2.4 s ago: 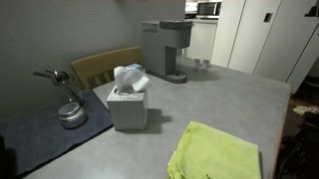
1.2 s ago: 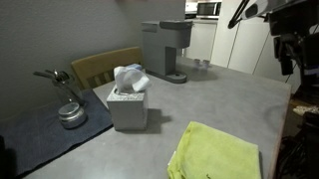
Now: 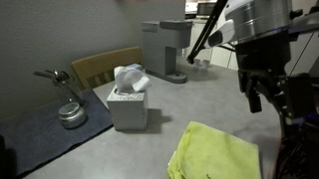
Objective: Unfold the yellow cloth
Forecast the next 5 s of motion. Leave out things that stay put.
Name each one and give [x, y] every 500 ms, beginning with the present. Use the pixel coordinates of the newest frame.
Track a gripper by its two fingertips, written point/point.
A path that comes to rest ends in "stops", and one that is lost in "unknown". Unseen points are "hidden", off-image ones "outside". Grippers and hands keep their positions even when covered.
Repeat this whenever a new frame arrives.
gripper: [255, 112]/[287, 133] [247, 124]/[277, 150] [257, 138]/[281, 176] [252, 136]/[272, 173] [226, 140]/[232, 177] [208, 153]/outside [209, 152]/outside [216, 160]/outside [217, 162]/outside [214, 161]/outside [213, 166]/outside

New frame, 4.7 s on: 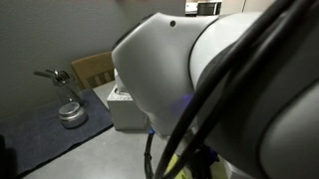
yellow cloth: [215, 162] [215, 162] [215, 162] [215, 162] [216, 162] [217, 161] [218, 158] [220, 153] [222, 149] [226, 146] [230, 145]
gripper: [213, 162]/outside [213, 169]/outside outside outside [218, 174]/[218, 175] [225, 153]/[225, 154] [231, 137]/[231, 138] [236, 129]/[236, 129] [242, 114]/[242, 115] [247, 111]/[247, 111] [256, 110]/[256, 111]

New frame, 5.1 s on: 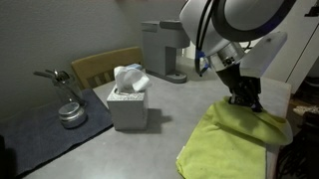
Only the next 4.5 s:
yellow cloth: [231, 145] [234, 144] [234, 143] [235, 142] [235, 142] [236, 143] [238, 143] stops
gripper: [257, 110]/[257, 111] [260, 108]/[259, 109] [264, 105]/[263, 106] [255, 104]/[255, 105] [244, 104]/[245, 105] [250, 103]/[250, 104] [261, 110]/[261, 110] [263, 110]/[264, 110] [265, 106]/[265, 107] [265, 99]/[264, 103]

